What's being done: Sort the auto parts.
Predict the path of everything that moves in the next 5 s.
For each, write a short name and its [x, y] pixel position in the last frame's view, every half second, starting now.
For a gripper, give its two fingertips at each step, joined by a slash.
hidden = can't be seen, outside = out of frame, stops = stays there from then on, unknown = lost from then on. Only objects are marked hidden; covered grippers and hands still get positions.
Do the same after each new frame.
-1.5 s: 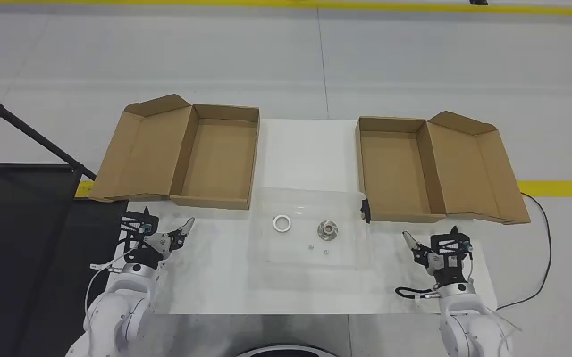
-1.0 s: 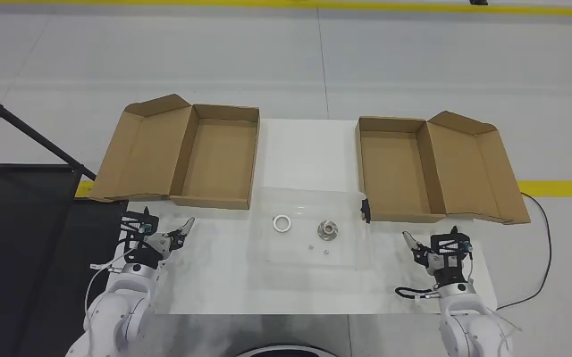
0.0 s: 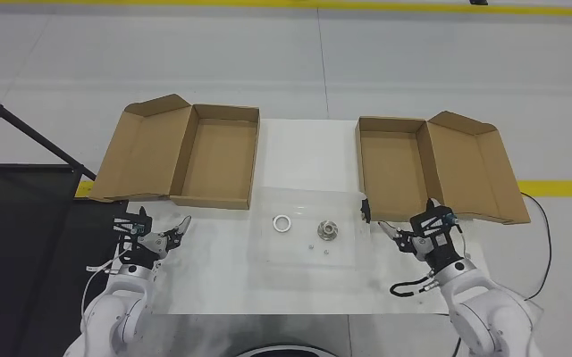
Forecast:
metal flange hub: [328, 230] [328, 230] [328, 230] [328, 230] [328, 230] [328, 230] [328, 230] [328, 230] [328, 226] [329, 205] [333, 191]
right gripper: [379, 222]/[429, 198] [358, 223]/[404, 192] [338, 225]/[379, 185] [330, 227]/[363, 192] [325, 230]/[351, 202] [321, 232]/[340, 211] [322, 232]/[337, 215] [323, 232]/[335, 220] [324, 228]/[333, 220] [325, 208]/[333, 201] [330, 194]/[338, 186]

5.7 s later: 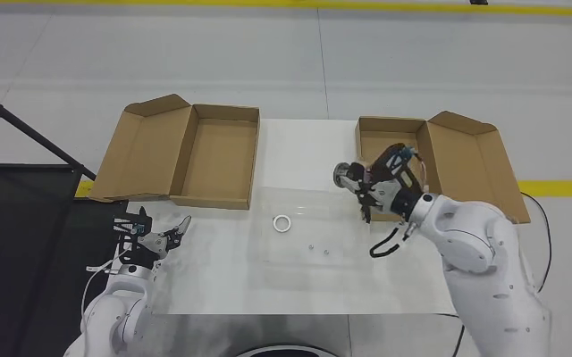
metal flange hub: [343, 175] [377, 146] [403, 124] [410, 124] [403, 142] [395, 160] [392, 167] stops
right gripper: [341, 179]/[348, 170] [376, 149]/[380, 141] [402, 128]/[406, 120] [409, 127]/[415, 120] [400, 145]/[407, 138] [391, 162]/[399, 155] [381, 160]/[400, 151] [368, 152]/[403, 135] [345, 183]/[380, 154] [328, 217]/[358, 185] [324, 222]/[351, 194]

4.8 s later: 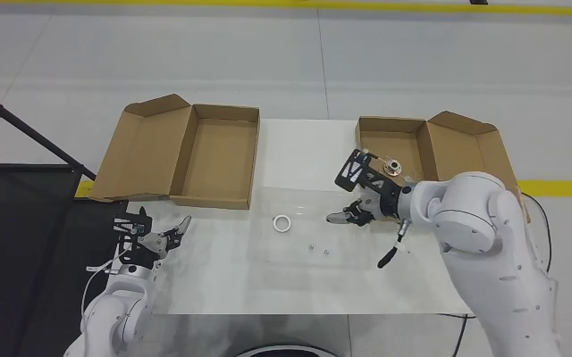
small metal fastener: [311, 246] [311, 246] [311, 246] [311, 246] hidden hidden hidden [301, 201] [317, 188] [337, 171] [358, 165]
right gripper: [326, 219]/[356, 187] [321, 228]/[344, 203] [315, 238]/[332, 219] [310, 247]/[321, 235] [308, 248]/[316, 240] [306, 245]/[311, 240] [304, 229]/[307, 226] [301, 206]/[304, 203] [316, 189]/[319, 186] [336, 173]/[339, 170] [357, 167]/[360, 164]

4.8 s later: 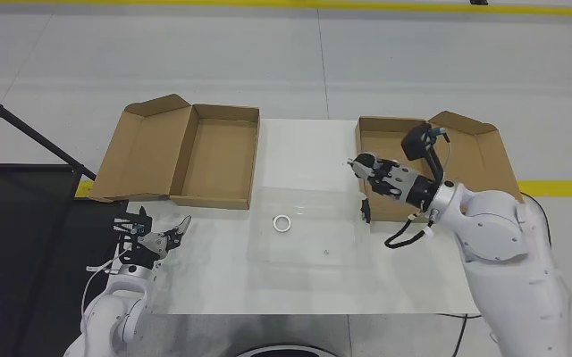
small metal fastener: [349, 162] [372, 171] hidden hidden hidden hidden hidden [388, 188] stops
right gripper: [348, 163]/[350, 160] [371, 173]/[374, 169] [383, 182]/[386, 178] [385, 188]/[389, 185] [381, 191]/[389, 186] [362, 201]/[371, 195] [344, 212]/[353, 205] [329, 229]/[338, 221] [324, 249]/[332, 241] [324, 255]/[331, 248] [324, 247]/[328, 243]

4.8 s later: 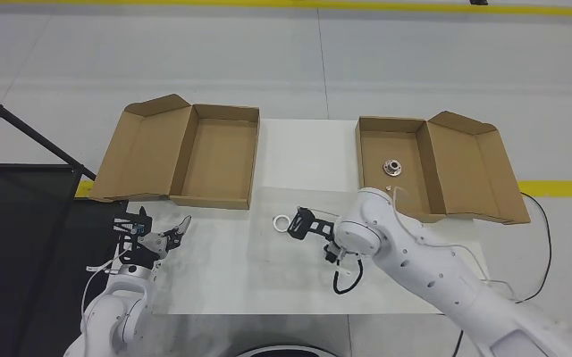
small metal fastener: hidden hidden hidden [324, 203] [347, 191] [371, 180] hidden hidden hidden [397, 193] hidden
right gripper: [325, 253]/[329, 250] [323, 237]/[326, 233] [320, 220]/[323, 217] [323, 204]/[326, 201] [346, 192]/[349, 189] [370, 180]/[372, 178] [388, 180]/[390, 177] [396, 187]/[399, 185] [396, 191]/[401, 187] [394, 193]/[403, 187] [381, 196]/[398, 185]

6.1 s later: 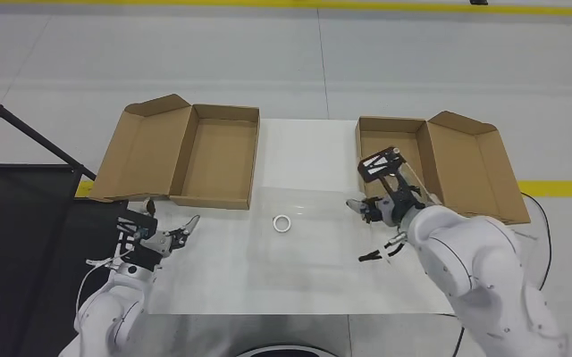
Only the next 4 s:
left gripper: [149, 198]/[199, 215] [185, 183]/[228, 214] [221, 168]/[257, 212] [233, 174]/[265, 218] [256, 182]/[279, 218] [278, 190]/[294, 217] [285, 205]/[299, 227] [283, 213]/[296, 232] [281, 216]/[291, 231]
right gripper: [347, 202]/[384, 178] [356, 213]/[400, 182] [365, 225]/[416, 187] [362, 225]/[412, 185] [377, 232]/[427, 191] [398, 240]/[452, 200] [406, 243]/[459, 204] stops

